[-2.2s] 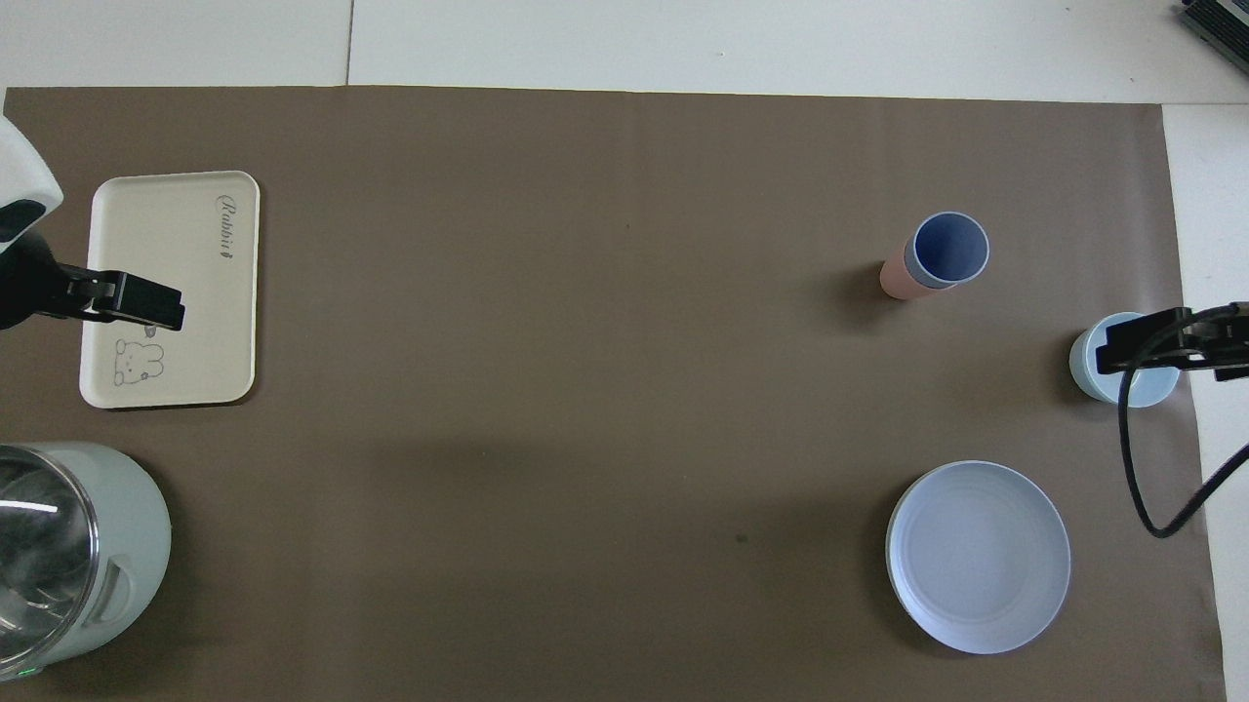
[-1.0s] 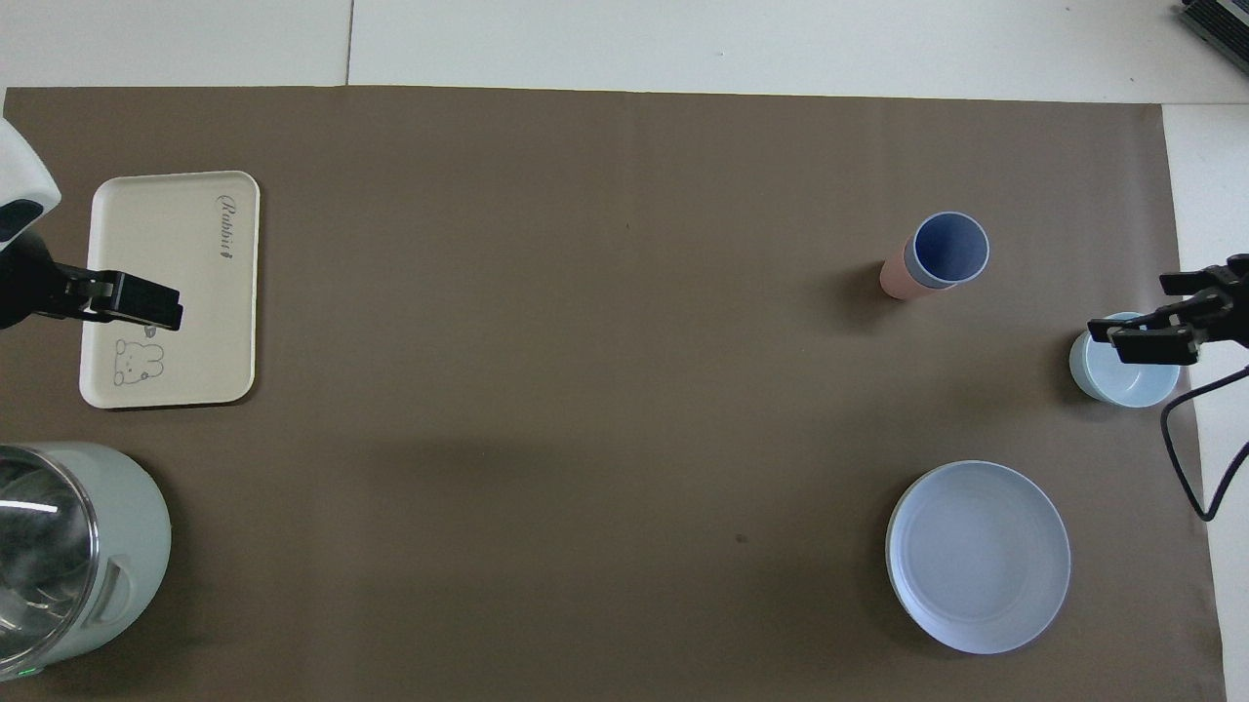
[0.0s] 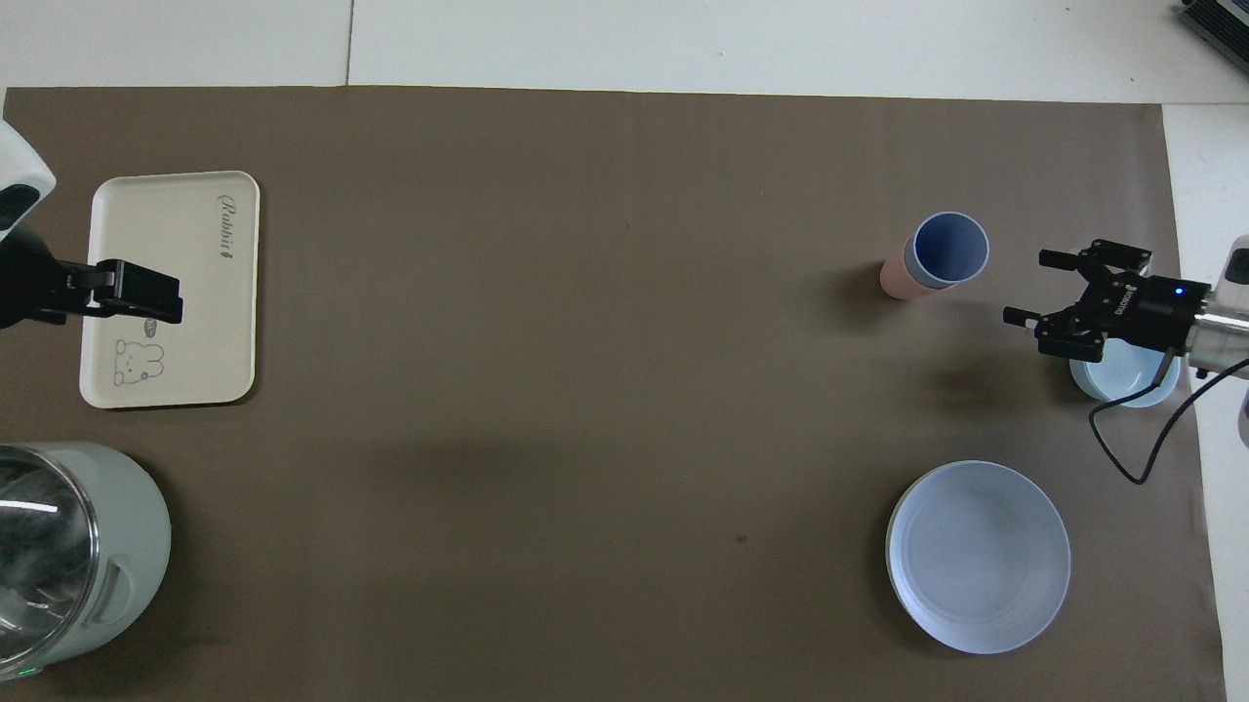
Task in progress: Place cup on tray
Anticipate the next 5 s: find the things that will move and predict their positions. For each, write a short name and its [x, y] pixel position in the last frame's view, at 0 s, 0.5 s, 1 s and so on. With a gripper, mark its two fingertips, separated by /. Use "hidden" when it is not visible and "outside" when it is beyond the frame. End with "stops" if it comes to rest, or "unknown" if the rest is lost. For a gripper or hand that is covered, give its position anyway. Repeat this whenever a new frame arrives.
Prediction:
blue cup: [937, 255] [937, 255] [935, 250] [931, 248] [929, 248] [929, 244] [924, 229] [864, 227] [759, 257] [709, 284] [684, 306]
pink cup: [921, 265] [921, 265] [918, 261] [913, 260] [911, 260] [911, 257] [913, 246] [869, 246] [780, 280] [736, 306] [713, 323]
robot's left gripper: [171, 309]/[62, 313] [170, 306]/[60, 315] [165, 306]/[55, 316] [158, 306]/[48, 317] [158, 306]/[49, 317] [161, 307]/[51, 317] [169, 307]/[60, 317] [244, 286]/[157, 311] [376, 208]/[316, 265] [557, 189]/[504, 245] [635, 235]/[586, 276]
robot's right gripper: [1009, 260]/[980, 313] [974, 244]/[944, 295] [955, 234]/[923, 285] [943, 234]/[910, 285] [928, 232]/[895, 283] [921, 231]/[891, 275] [917, 208]/[885, 257] [895, 210]/[860, 268] [767, 252]/[727, 314] [730, 281]/[691, 350] [721, 292]/[683, 363]

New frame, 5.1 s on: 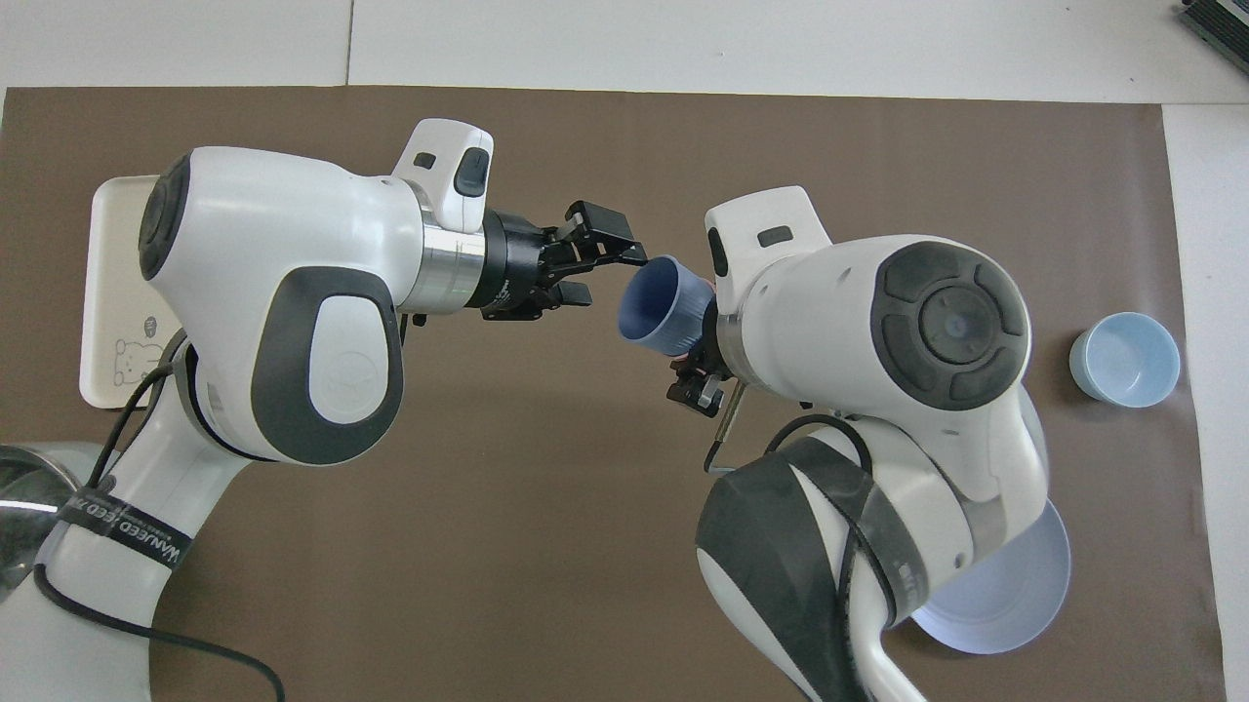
blue cup: [677, 312] [677, 308] [676, 307] [647, 280] [581, 243] [369, 198] [189, 224] [131, 291] [134, 303] [137, 294] [135, 293]
pink cup: [706, 328] [706, 326] [706, 326] [705, 323] [704, 322] [724, 304] [789, 240] [894, 182] [914, 180] [907, 237] [909, 254]
robot's left gripper: [638, 251]/[588, 290] [644, 293]/[592, 326] [643, 326]/[629, 334] [629, 315]/[625, 317] [528, 237]/[524, 240] [312, 188]/[309, 190] [118, 223]/[115, 223] [70, 288]/[67, 288] [92, 291]/[88, 290] [100, 283]/[62, 274] [60, 297]/[27, 290]
robot's right gripper: [721, 291]/[683, 362] [722, 290]/[684, 361] [722, 290]/[684, 361] [722, 294]/[684, 364] [724, 288]/[686, 358] [727, 286]/[690, 356] [809, 202]/[765, 265] [912, 146]/[870, 197] [921, 163]/[882, 205] [916, 215]/[882, 257] [925, 228]/[885, 277]

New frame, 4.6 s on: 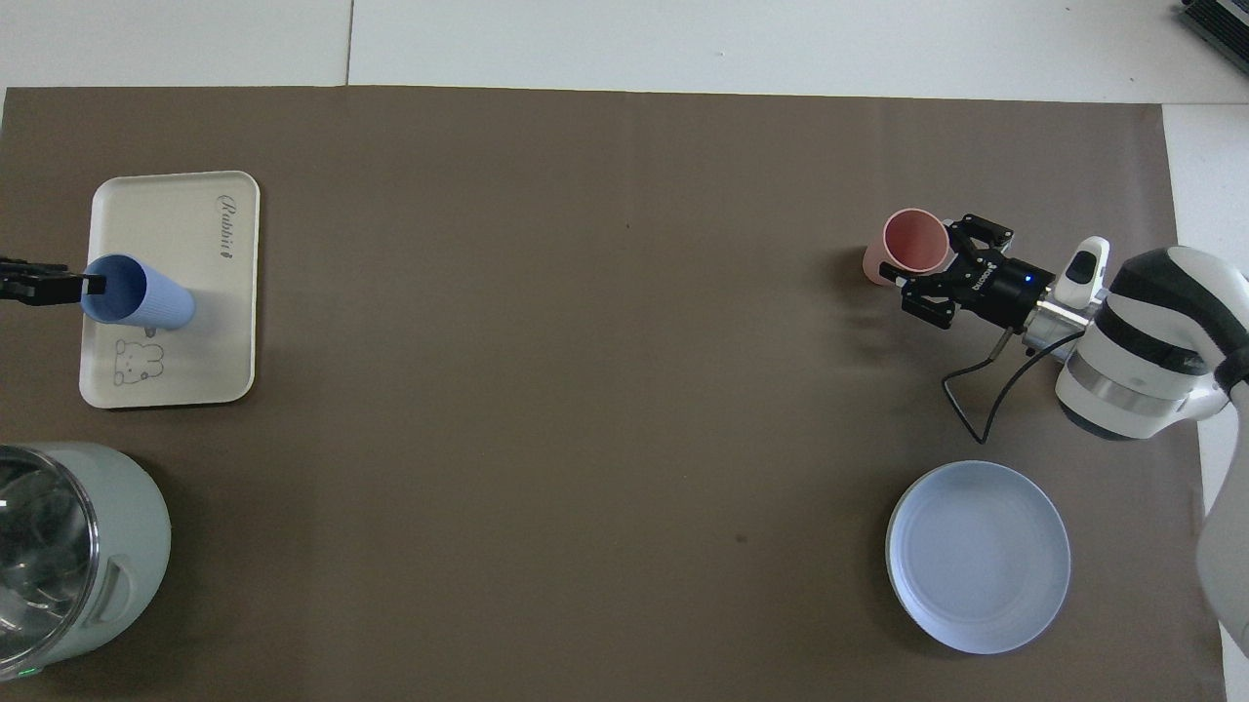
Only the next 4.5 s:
robot's left gripper: [96, 283]/[59, 273] [56, 300]/[24, 294] [55, 292]/[27, 302] [90, 295]/[20, 300] [65, 302]/outside [116, 289]/[15, 285] [123, 302]/[23, 300] [124, 318]/[26, 316] [125, 307]/[18, 305] [125, 305]/[17, 302]
robot's right gripper: [914, 222]/[880, 264] [927, 227]/[887, 276] [953, 204]/[908, 256] [986, 210]/[941, 264] [1061, 236]/[1005, 294] [1142, 249]/[1052, 291] [1223, 320]/[1119, 326] outside/[1144, 351] outside/[1140, 355] [1241, 357]/[1131, 358]

